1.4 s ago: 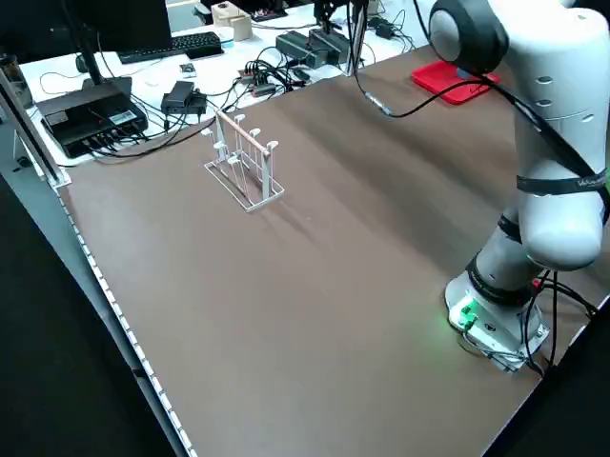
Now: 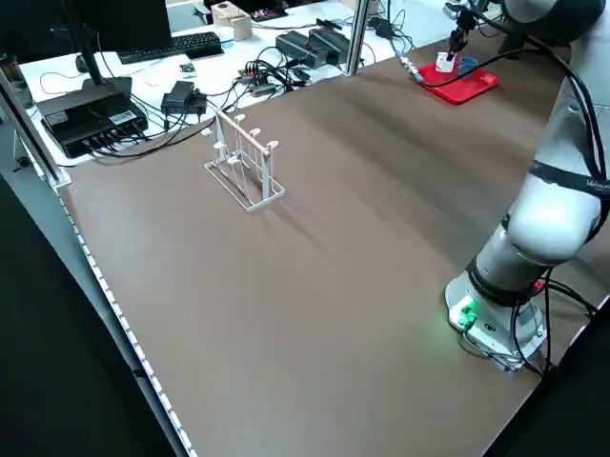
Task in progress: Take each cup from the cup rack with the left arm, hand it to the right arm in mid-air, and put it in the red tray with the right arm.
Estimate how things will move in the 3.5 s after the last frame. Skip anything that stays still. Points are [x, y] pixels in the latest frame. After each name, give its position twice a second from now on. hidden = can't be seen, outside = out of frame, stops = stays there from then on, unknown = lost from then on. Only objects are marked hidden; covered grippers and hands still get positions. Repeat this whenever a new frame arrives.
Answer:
white cup: [445, 62] [446, 66] [447, 70] [449, 73] stops

